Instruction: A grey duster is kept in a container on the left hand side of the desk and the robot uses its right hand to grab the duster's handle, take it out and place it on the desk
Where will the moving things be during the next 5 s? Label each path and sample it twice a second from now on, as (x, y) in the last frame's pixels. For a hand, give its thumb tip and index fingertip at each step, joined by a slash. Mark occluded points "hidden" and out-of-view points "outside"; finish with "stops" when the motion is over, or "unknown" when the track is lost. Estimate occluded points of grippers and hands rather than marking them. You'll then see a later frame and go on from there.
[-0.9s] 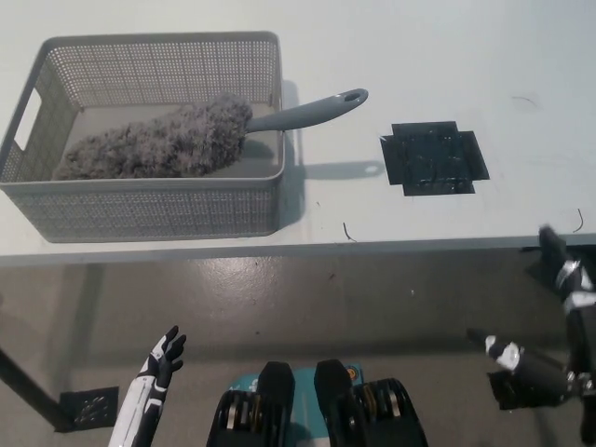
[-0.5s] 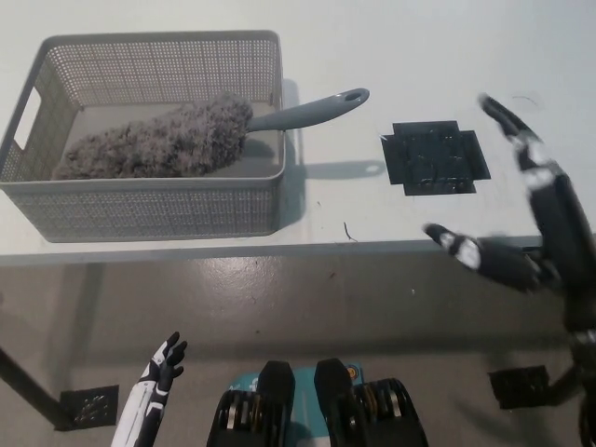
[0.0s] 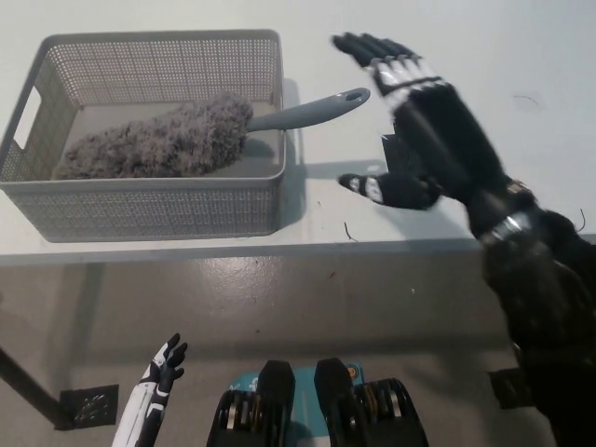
grey fluffy duster: (194, 136) (194, 136) (194, 136) (163, 114) (188, 119) (197, 121) (197, 121) (196, 116) (189, 92) (222, 81) (220, 80)
left robot hand: (183, 371)/(178, 334) (183, 370)/(179, 334) (182, 359)/(179, 325) (189, 349)/(188, 317) (194, 349)/(195, 315) (197, 348)/(197, 315) (195, 358)/(198, 316) (195, 363)/(198, 319) (195, 362)/(200, 318) (202, 366)/(200, 325) (215, 370)/(203, 328)
right robot hand: (340, 180)/(333, 39) (304, 163)/(260, 58) (312, 101)/(268, 5) (359, 107)/(336, 30) (349, 110)/(340, 10) (325, 111)/(317, 0) (300, 137)/(273, 21) (312, 181)/(285, 79) (341, 196)/(323, 105) (342, 166)/(351, 142) (342, 157)/(353, 133)

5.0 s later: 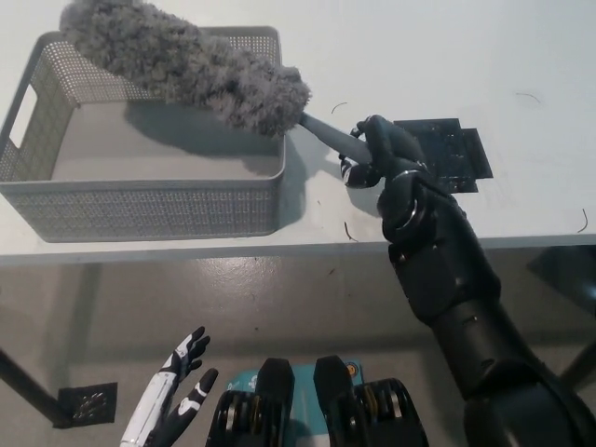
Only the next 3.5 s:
grey fluffy duster: (220, 80) (310, 46) (436, 30) (493, 2) (393, 95) stops
left robot hand: (215, 370)/(203, 328) (218, 372)/(203, 329) (220, 374)/(206, 332) (226, 379)/(211, 333) (226, 380)/(210, 335) (216, 376)/(203, 332) (203, 376)/(203, 338) (201, 370)/(206, 336)
right robot hand: (342, 157)/(353, 133) (364, 151)/(385, 134) (399, 138)/(427, 110) (452, 69)/(492, 24) (484, 147)/(495, 47) (500, 190)/(512, 74) (465, 372)/(486, 272) (435, 440)/(465, 349)

